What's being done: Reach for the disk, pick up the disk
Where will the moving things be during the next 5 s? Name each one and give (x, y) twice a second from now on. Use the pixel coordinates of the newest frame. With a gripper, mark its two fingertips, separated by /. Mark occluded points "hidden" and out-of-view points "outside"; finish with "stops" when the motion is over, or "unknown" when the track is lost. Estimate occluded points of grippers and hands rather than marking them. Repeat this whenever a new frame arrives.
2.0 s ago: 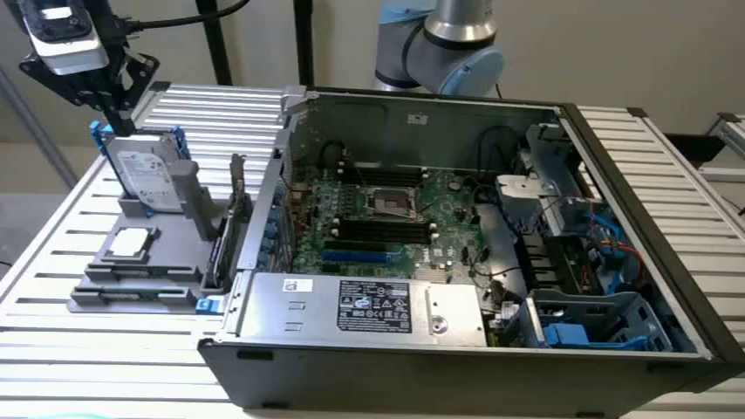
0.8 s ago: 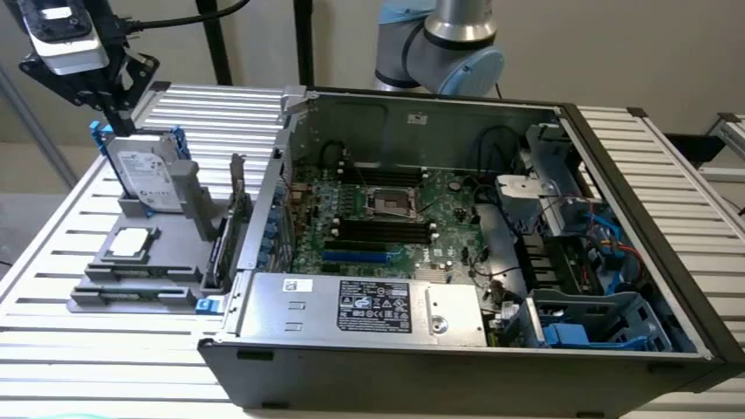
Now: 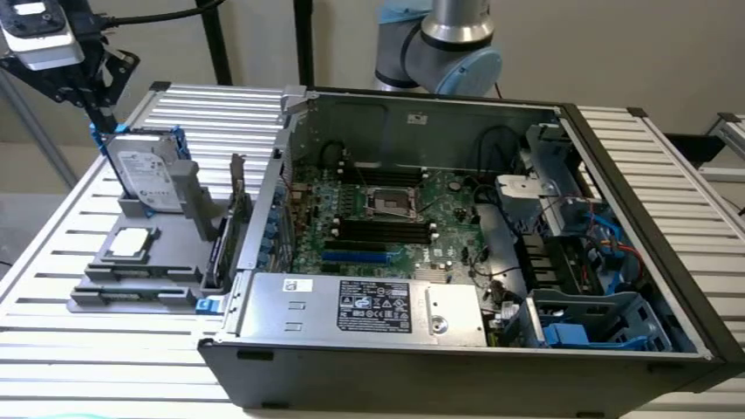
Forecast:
black two-finger gripper: (106, 133)/(113, 130) (104, 125)/(111, 122) (103, 117)/(109, 115) (101, 109)/(108, 107) stops

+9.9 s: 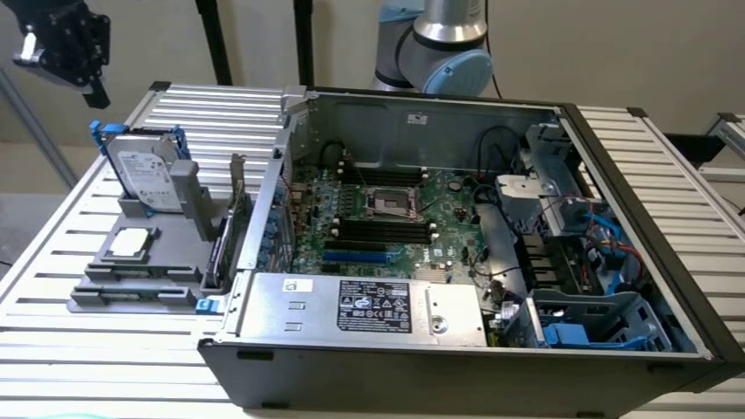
black two-finger gripper: (97, 108)/(102, 104) (97, 109)/(102, 104) (95, 111)/(104, 102) (92, 115)/(108, 99) (93, 121)/(111, 101) (96, 128)/(115, 106) (101, 134)/(118, 112) (104, 140)/(122, 116) (108, 145)/(125, 122) (110, 150)/(128, 127) (112, 155)/(130, 132)

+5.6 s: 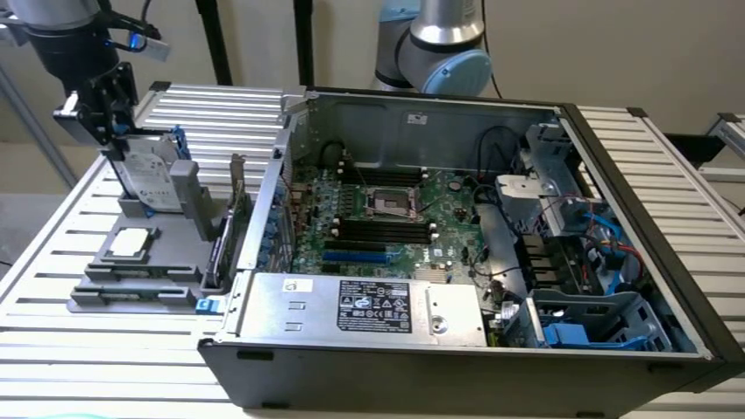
black two-finger gripper: (114, 161)/(132, 137) (116, 163)/(133, 140) (117, 163)/(131, 142) (118, 162)/(129, 145) (118, 162)/(129, 145) (118, 162)/(129, 145) (118, 162)/(129, 146) (119, 162)/(129, 147) (121, 161)/(128, 150) stops

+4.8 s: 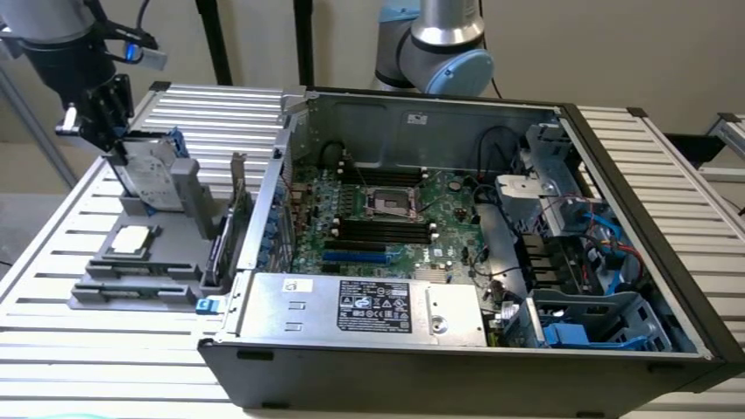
hard disk in blue caddy: (148, 172) (148, 172) (148, 172) (148, 172) (147, 168) (144, 159) (140, 147) (136, 134) (133, 120) (133, 106) (143, 90)
black two-finger gripper: (118, 165)/(125, 155) (118, 165)/(125, 155) (118, 165)/(125, 155) (117, 165)/(124, 154) (115, 161)/(122, 150) (110, 151)/(117, 141) (103, 138)/(110, 128) (96, 123)/(104, 113) (90, 107)/(98, 98) (88, 91)/(96, 83) (98, 73)/(106, 66)

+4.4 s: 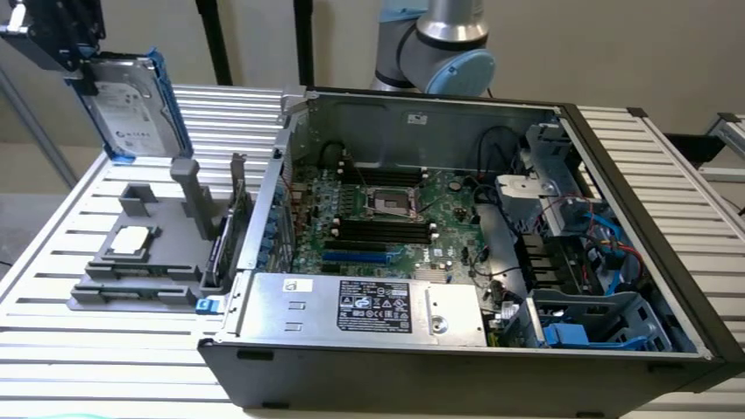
hard disk in blue caddy: (130, 109) (141, 94) (152, 78) (164, 63) (179, 51) (195, 38) (210, 26) (226, 17) (244, 21) (262, 26) (279, 33)
black two-finger gripper: (86, 94)/(94, 86) (96, 77)/(104, 69) (106, 59)/(113, 52) (114, 45)/(121, 38) outside outside outside outside outside outside outside

